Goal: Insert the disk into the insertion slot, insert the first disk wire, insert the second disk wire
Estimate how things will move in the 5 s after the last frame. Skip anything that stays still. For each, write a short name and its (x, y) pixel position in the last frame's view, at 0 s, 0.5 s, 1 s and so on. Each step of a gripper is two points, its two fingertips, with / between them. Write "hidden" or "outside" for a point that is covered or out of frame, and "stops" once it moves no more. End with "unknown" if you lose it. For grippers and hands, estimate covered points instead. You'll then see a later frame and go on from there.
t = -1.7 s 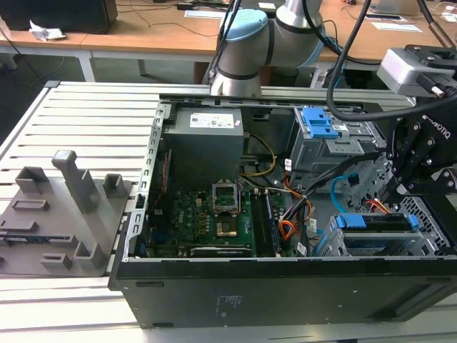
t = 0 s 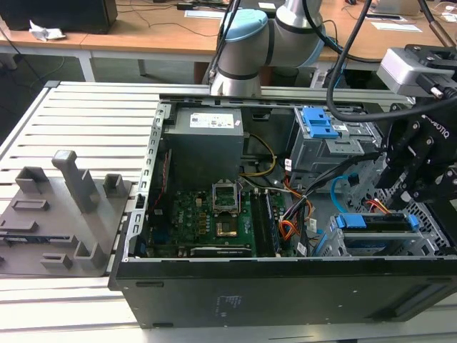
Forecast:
blue SATA data cable: (339, 188) (339, 188) (339, 188) (339, 188) (339, 188) (339, 188) (339, 188) (339, 189) (339, 190) (340, 194) (345, 201)
gripper: (385, 189)/(393, 201) (381, 181)/(393, 200) (373, 168)/(383, 185) (362, 166)/(371, 183) (352, 169)/(361, 186) (347, 174)/(357, 191) (346, 174)/(358, 191) (350, 181)/(353, 184) (351, 182)/(353, 185) (355, 190)/(357, 194) (364, 208)/(366, 212)

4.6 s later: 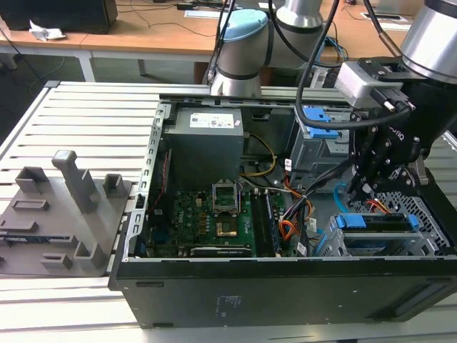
blue SATA data cable: (341, 194) (346, 202) (349, 206) (351, 204) (353, 202) (355, 200) (357, 198) stops
gripper: (356, 193)/(359, 197) (366, 212)/(368, 216) (370, 220)/(373, 225) (371, 221)/(374, 225) (372, 219)/(374, 223) (375, 212)/(377, 216) (377, 208)/(379, 212) (379, 206)/(381, 210) (379, 207)/(381, 211) stops

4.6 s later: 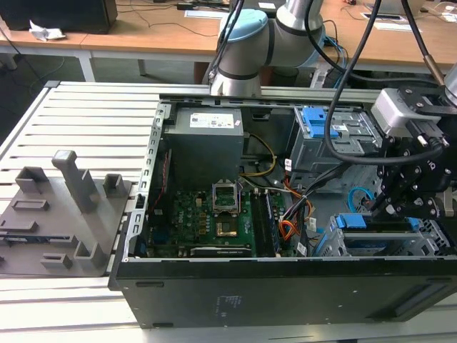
gripper: (379, 209)/(381, 213) (379, 211)/(381, 215) (378, 213)/(380, 217) (380, 210)/(383, 214) (380, 211)/(382, 215) (379, 212)/(381, 216) (378, 210)/(382, 219) (381, 205)/(386, 214) (389, 194)/(394, 203) (391, 192)/(396, 201) (394, 196)/(394, 196)

